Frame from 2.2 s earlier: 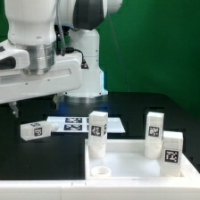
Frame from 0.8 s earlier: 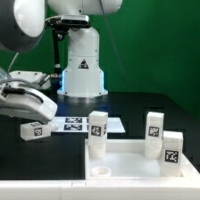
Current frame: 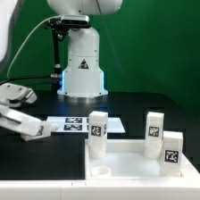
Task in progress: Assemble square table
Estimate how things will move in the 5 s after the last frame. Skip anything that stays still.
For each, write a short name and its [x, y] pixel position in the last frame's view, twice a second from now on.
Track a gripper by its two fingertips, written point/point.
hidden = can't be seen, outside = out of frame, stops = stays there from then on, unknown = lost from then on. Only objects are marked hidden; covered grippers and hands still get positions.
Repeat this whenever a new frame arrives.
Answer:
white table leg with marker tags: [38, 130] [38, 130] [36, 124] [35, 118] [39, 110] [47, 108] [68, 110] [89, 118] [94, 128] [98, 136] [103, 144]
gripper: [22, 123]/[38, 129] [24, 127]/[32, 131] [26, 120]/[33, 122] [22, 119]/[31, 119] [24, 106]/[37, 105] [46, 95]/[63, 93] [57, 97]/[75, 97] [75, 99]/[93, 99] [85, 117]/[103, 117] [94, 124]/[113, 124] [93, 132]/[112, 132]

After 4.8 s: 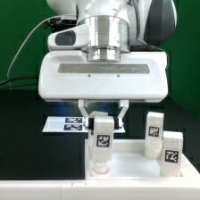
white table leg with marker tags: [103, 143] [103, 146] [102, 148] [102, 150] [101, 150] [101, 149] [102, 150] [103, 151] stops
gripper: [93, 129]/[112, 129] [93, 138]/[112, 138] [92, 138]/[112, 139] [86, 139]/[127, 137] [78, 143]/[120, 141] [90, 142]/[109, 142] [90, 141]/[102, 144] [94, 140]/[97, 145] [86, 139]/[117, 144] [80, 143]/[122, 143] [87, 144]/[117, 143]

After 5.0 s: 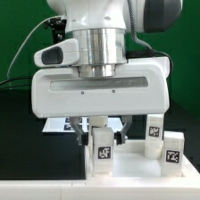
gripper: [87, 144]/[117, 143] [91, 142]/[105, 145] [100, 141]/[101, 146] [90, 141]/[114, 148] [83, 141]/[124, 143] [96, 142]/[116, 143] [99, 140]/[109, 145] [104, 140]/[107, 146] [89, 141]/[117, 149] [88, 144]/[127, 144] [95, 144]/[112, 146]

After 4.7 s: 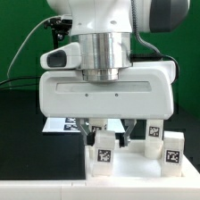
white table leg with marker tags: [104, 154] [104, 154] [104, 154] [104, 154] [104, 154] [103, 154] [102, 154] [103, 154] [103, 153] [99, 153] [95, 152]
white square tabletop with attached legs: [138, 159] [138, 159] [138, 159] [138, 159] [138, 159] [138, 159] [138, 159] [138, 159] [137, 159] [134, 159] [131, 158]
gripper: [91, 144]/[121, 145] [97, 144]/[111, 147] [105, 143]/[108, 148] [95, 140]/[121, 148] [88, 142]/[127, 147] [84, 145]/[118, 145] [94, 144]/[111, 146] [97, 143]/[106, 147] [102, 143]/[105, 148] [102, 141]/[93, 147] [105, 138]/[89, 148]

